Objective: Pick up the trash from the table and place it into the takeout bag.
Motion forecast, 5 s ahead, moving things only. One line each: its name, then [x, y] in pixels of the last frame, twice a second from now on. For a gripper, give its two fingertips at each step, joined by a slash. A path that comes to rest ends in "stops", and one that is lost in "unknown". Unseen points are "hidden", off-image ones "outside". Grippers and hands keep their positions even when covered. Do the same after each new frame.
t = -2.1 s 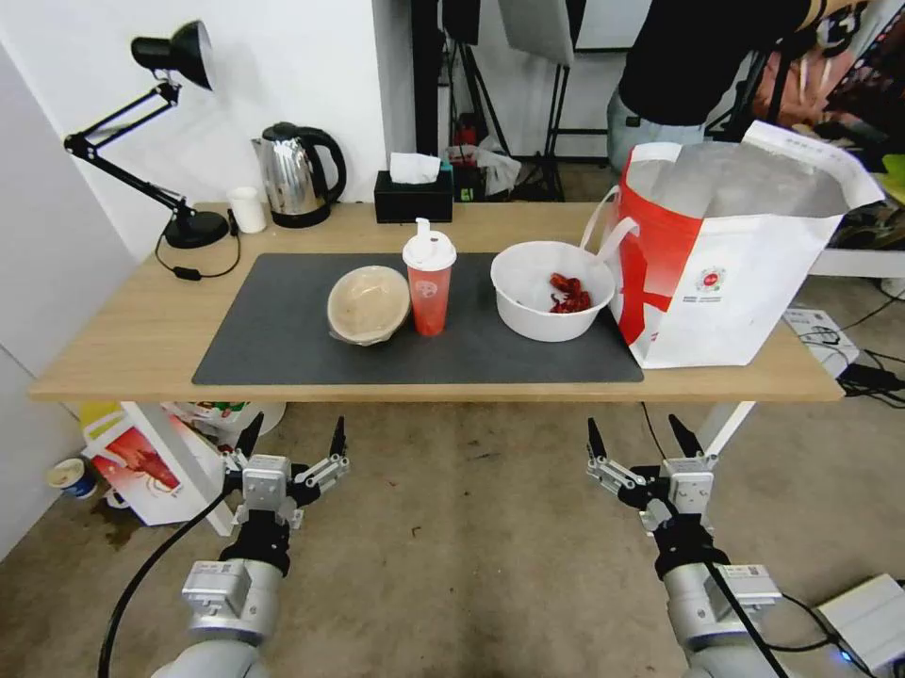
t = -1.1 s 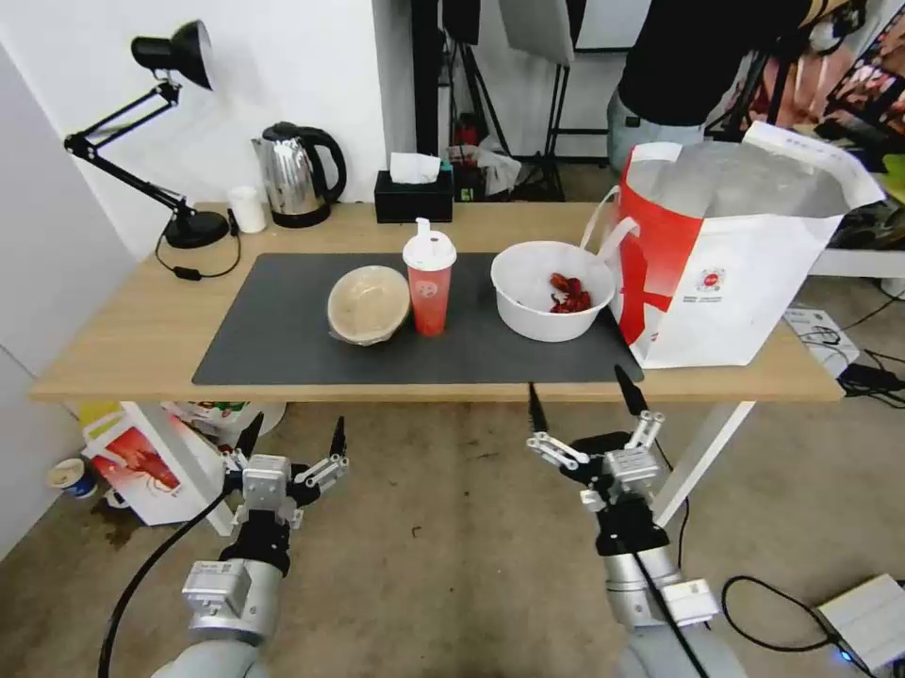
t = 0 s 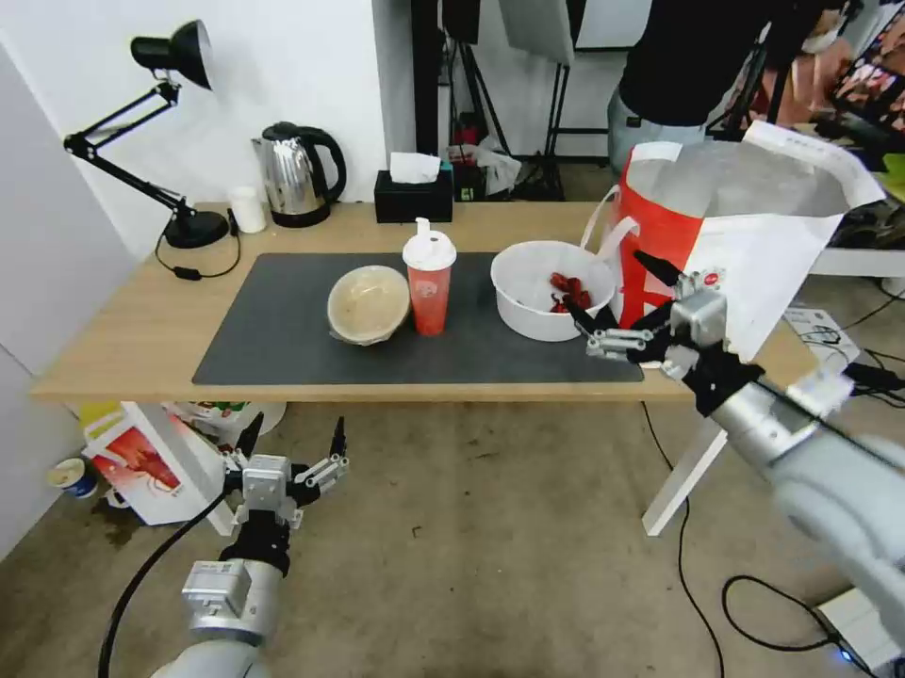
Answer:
robot's right gripper: [633, 255]/[565, 298] [587, 235]/[541, 283] [579, 244]/[547, 296] [566, 238]/[533, 281] [552, 237]/[518, 275] [541, 268]/[506, 306] [531, 302]/[495, 335] [534, 300]/[498, 332] [535, 296]/[498, 326] [525, 289]/[488, 317] [517, 290]/[481, 319]

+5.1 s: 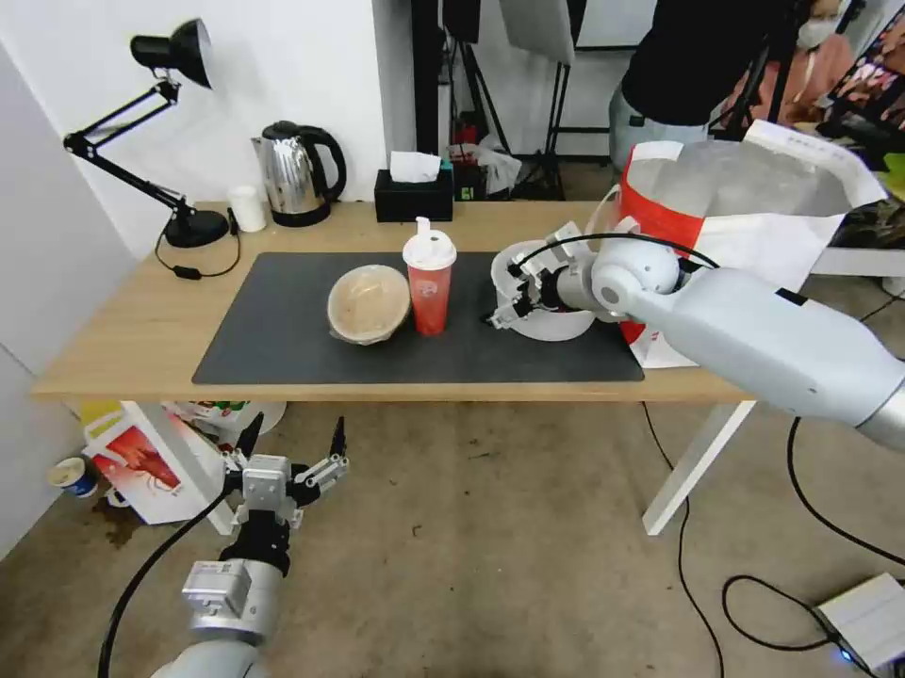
white plastic bowl with red food scraps: [552, 290] [548, 287] [544, 284] [543, 284] [548, 279] [554, 262] [542, 213] [524, 162] [521, 124] [522, 88] [542, 64]
robot's right gripper: [517, 290]/[480, 319] [515, 297]/[479, 326] [508, 301]/[482, 322] [499, 303]/[492, 309] [502, 298]/[502, 298] [508, 277]/[507, 277] [493, 222]/[493, 222] [471, 159]/[471, 159] [467, 123]/[467, 123] [465, 79]/[465, 79] [483, 47]/[482, 47]

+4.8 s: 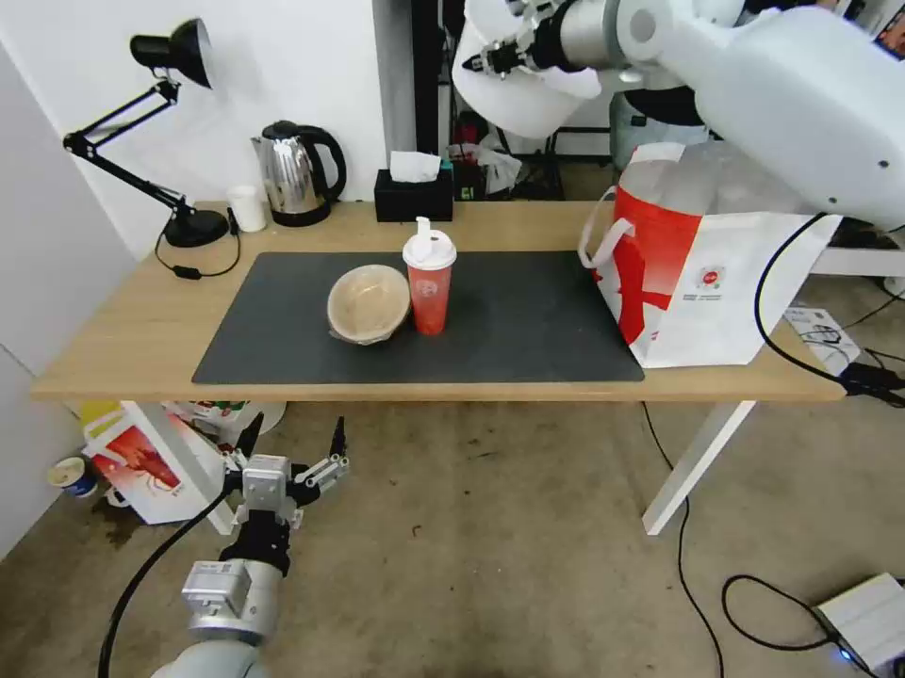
white plastic bowl with red food scraps: [523, 66] [571, 61] [612, 110] [634, 111] [655, 112] [674, 108] [681, 112] [672, 130] [668, 166] [664, 186] [659, 196]
robot's right gripper: [467, 59]/[467, 60] [519, 54]/[518, 54] [563, 98]/[563, 98] [591, 119]/[591, 119] [606, 115]/[606, 115] [633, 76]/[633, 76] [637, 89]/[637, 89] [627, 109]/[626, 109] [623, 146]/[623, 146] [622, 155]/[621, 155] [636, 140]/[610, 136]

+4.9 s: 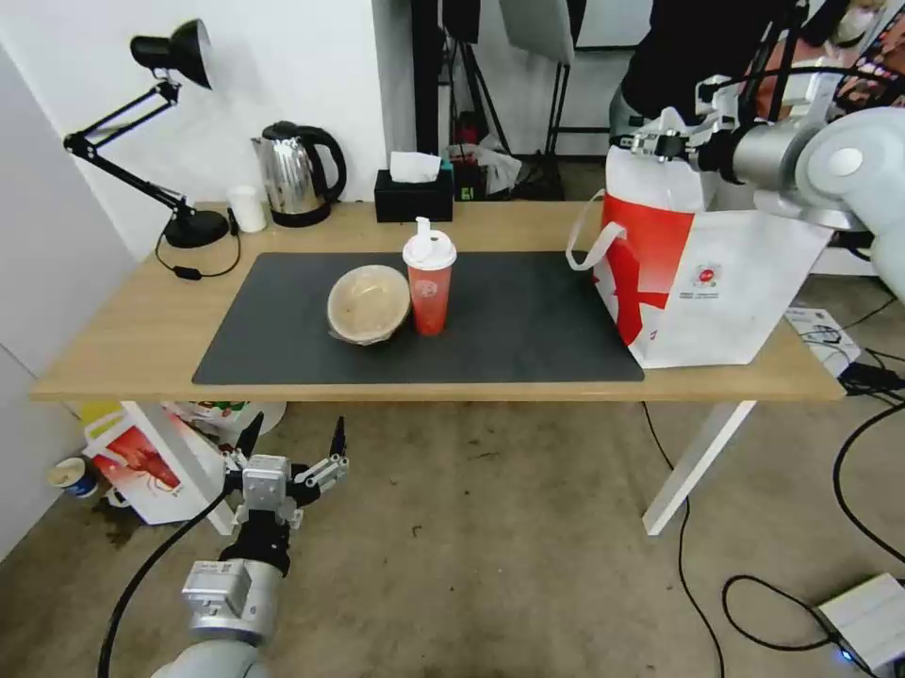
white plastic bowl with red food scraps: [659, 194] [660, 205] [653, 229] stops
robot's right gripper: [634, 141]/[612, 139] [658, 135]/[607, 131] [709, 147]/[648, 148] [728, 148]/[665, 152] outside [749, 3]/[649, 24] [664, 153]/[576, 174] [638, 200]/[552, 222] [644, 236]/[555, 254] [645, 290]/[556, 303] [647, 336]/[559, 347]

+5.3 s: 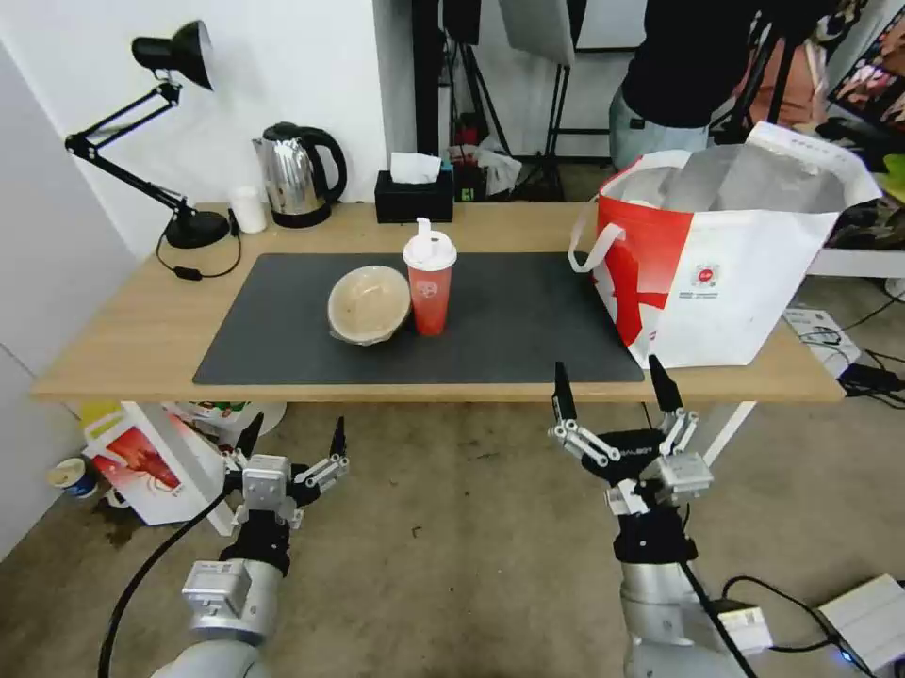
robot's right gripper: [649, 361]/[559, 368] [651, 400]/[558, 404] [636, 433]/[549, 433] [624, 431]/[541, 432] [623, 413]/[540, 418] [619, 420]/[537, 425] [612, 429]/[531, 435] [662, 397]/[563, 410] [662, 340]/[563, 360] [547, 302]/[477, 333] [519, 299]/[455, 326]

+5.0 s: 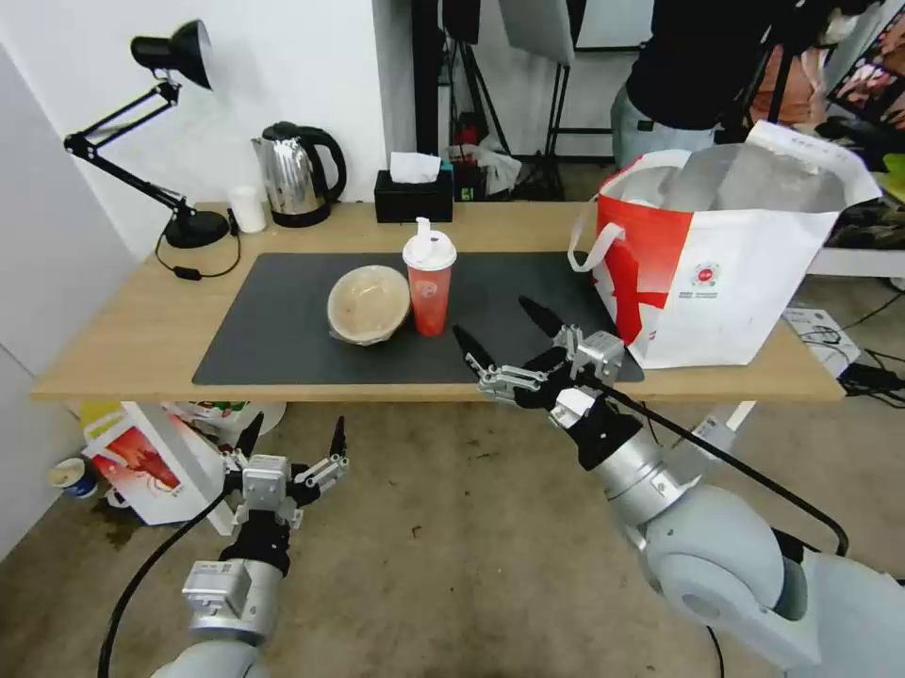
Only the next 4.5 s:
robot's right gripper: [519, 299]/[455, 326] [522, 295]/[460, 316] [519, 295]/[461, 308] [511, 281]/[454, 291] [500, 286]/[446, 297] [492, 283]/[439, 294] [478, 284]/[426, 296] [471, 277]/[420, 289] [460, 277]/[410, 288] [454, 275]/[405, 286]

